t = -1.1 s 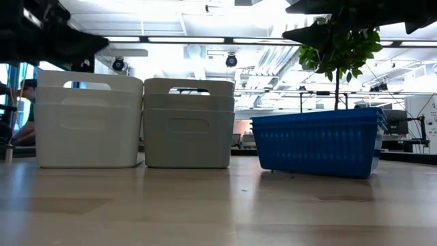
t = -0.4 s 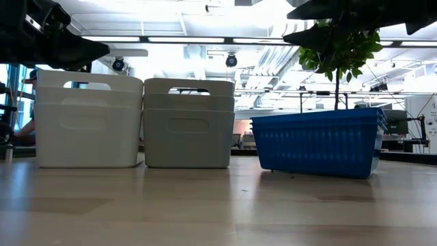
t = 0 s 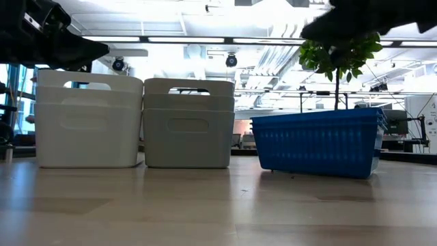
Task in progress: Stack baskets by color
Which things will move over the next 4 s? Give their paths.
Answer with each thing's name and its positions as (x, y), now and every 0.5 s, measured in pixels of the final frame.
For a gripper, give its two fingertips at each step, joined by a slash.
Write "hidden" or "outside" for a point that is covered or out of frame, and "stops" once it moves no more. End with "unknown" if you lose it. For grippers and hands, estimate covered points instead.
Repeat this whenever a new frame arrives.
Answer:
robot's right gripper: (298, 30)/(297, 34) (344, 35)/(344, 35) (353, 46)/(353, 46) (343, 59)/(343, 59) stops

